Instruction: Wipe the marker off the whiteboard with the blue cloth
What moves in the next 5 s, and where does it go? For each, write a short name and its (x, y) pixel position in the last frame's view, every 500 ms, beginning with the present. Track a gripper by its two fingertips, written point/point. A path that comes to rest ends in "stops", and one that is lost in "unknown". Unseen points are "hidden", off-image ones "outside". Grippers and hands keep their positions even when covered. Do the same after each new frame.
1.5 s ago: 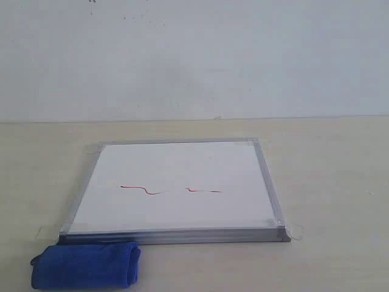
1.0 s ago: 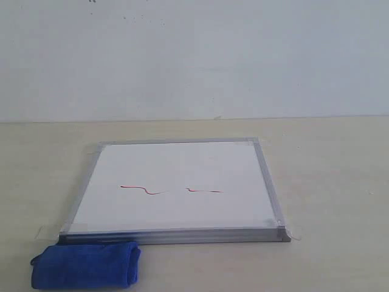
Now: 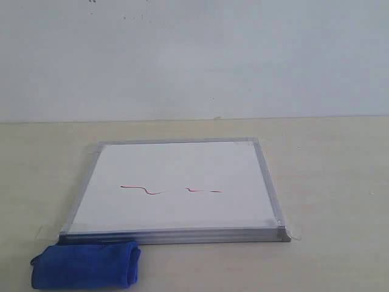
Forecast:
rolled blue cloth: (86, 265) (86, 265) (86, 265) (86, 265) (86, 265) (86, 265) (85, 266) (86, 272) (122, 221) (215, 147) (244, 176)
robot's right gripper: outside (310, 157)/(310, 157) (182, 200)/(182, 200) (92, 225)/(93, 224) (59, 281)/(77, 245) (60, 287)/(79, 239) outside/(88, 252) (75, 286)/(81, 269) (84, 227)/(93, 211) (207, 145)/(219, 138) (232, 174)/(243, 168)

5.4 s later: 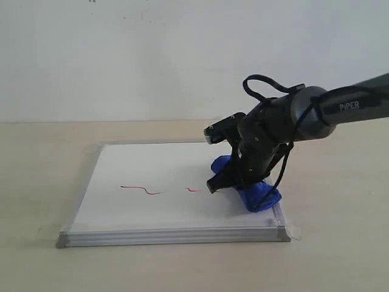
rolled blue cloth: (246, 184) (193, 200) (235, 183) (207, 188) (201, 178) (189, 181) (174, 189) (191, 179) (180, 182) (159, 189) (167, 181)
robot's right gripper: (235, 184)/(246, 178) (182, 212)/(191, 202) (227, 189)/(237, 182) (171, 206)/(182, 199) (211, 178)/(222, 173) (172, 188)/(183, 183) (202, 173)/(212, 170) (179, 186)/(189, 181) (189, 179)/(200, 175) (148, 195)/(159, 189) (171, 175)/(182, 172)

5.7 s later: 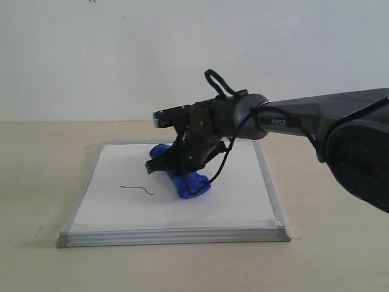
rolled blue cloth: (179, 171) (148, 184) (173, 171) (148, 178) (114, 186) (121, 183) (108, 190) (156, 170) (119, 188) (140, 179) (162, 175)
robot's right gripper: (170, 175)/(181, 171) (114, 200)/(126, 194) (173, 173)/(183, 169) (117, 190)/(129, 184) (106, 187)/(118, 181) (148, 172)/(158, 168) (99, 193)/(110, 186) (160, 168)/(170, 164) (104, 195)/(115, 187) (100, 198)/(111, 190) (167, 178)/(176, 171)

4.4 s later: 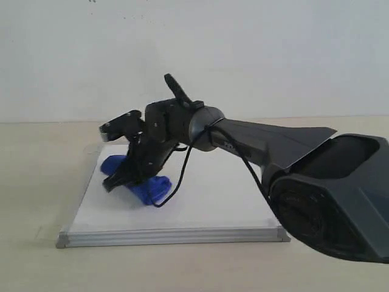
rolled blue cloth: (136, 180) (158, 176) (180, 172) (202, 168) (187, 175) (188, 178) (188, 181) (173, 186) (158, 192) (154, 192) (169, 179)
robot's right gripper: (129, 185)/(139, 179) (170, 175)/(179, 168) (110, 199)/(120, 193) (195, 172)/(204, 163) (186, 181)/(195, 173) (130, 199)/(141, 191) (179, 186)/(188, 178) (143, 199)/(153, 191) (168, 194)/(177, 186) (159, 196)/(169, 188) (174, 186)/(183, 178)

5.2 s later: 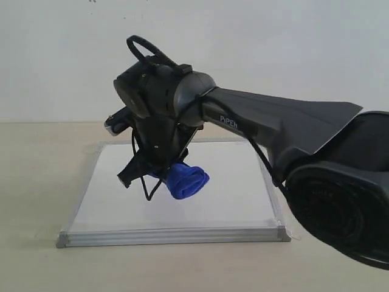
rolled blue cloth: (175, 173) (182, 188) (235, 179) (259, 169) (291, 163) (297, 165) (290, 169) (287, 174) (287, 177) stops
robot's right gripper: (161, 179)/(172, 170) (167, 194)/(177, 184) (221, 184)/(233, 175) (260, 174)/(273, 167) (271, 158)/(285, 154) (284, 165)/(297, 162) (274, 169)/(286, 167) (275, 173)/(287, 171) (275, 173)/(287, 171) (264, 175)/(298, 170) (283, 154)/(285, 153)

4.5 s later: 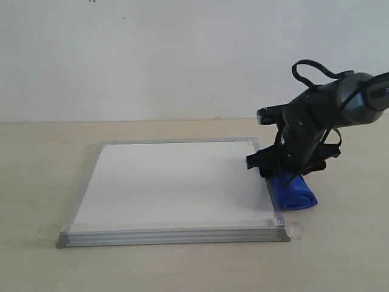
robot's right gripper: (264, 175)/(298, 170) (283, 154)/(285, 153) (281, 174)/(282, 174) (302, 139)/(303, 139) (344, 202)/(346, 201) (338, 196)/(339, 196) outside outside outside outside outside

